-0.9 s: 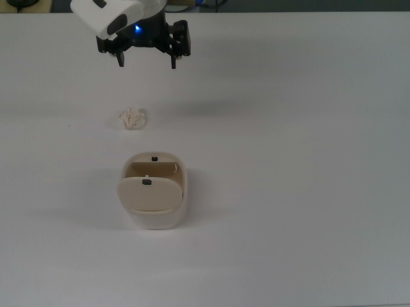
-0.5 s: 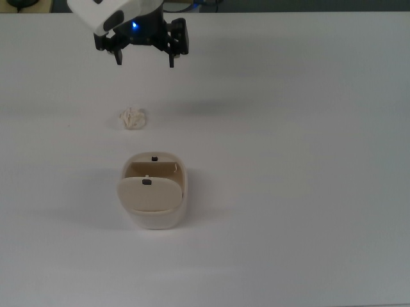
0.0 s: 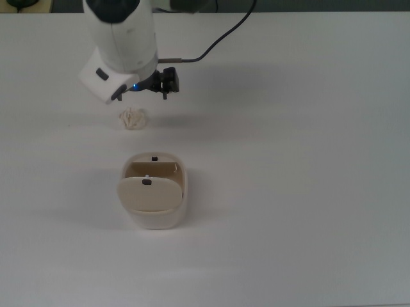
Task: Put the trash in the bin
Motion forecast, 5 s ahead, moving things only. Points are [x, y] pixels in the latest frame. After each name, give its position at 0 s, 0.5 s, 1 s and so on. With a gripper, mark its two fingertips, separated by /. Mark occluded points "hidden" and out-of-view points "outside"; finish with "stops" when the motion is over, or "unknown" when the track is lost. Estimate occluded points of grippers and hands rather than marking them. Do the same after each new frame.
crumpled white paper ball: [133, 118] [133, 118] [133, 118] [132, 120] [131, 120] [129, 120] [117, 118] [146, 150] hidden hidden hidden
gripper: [122, 96]/[163, 95] [112, 109]/[149, 106] [114, 117]/[146, 114] [116, 124]/[143, 121] [112, 121]/[143, 118] [116, 120]/[139, 118] [107, 119]/[127, 118] [127, 157]/[153, 157] [143, 172]/[179, 173] [135, 151]/[179, 152] [126, 72]/[172, 74]

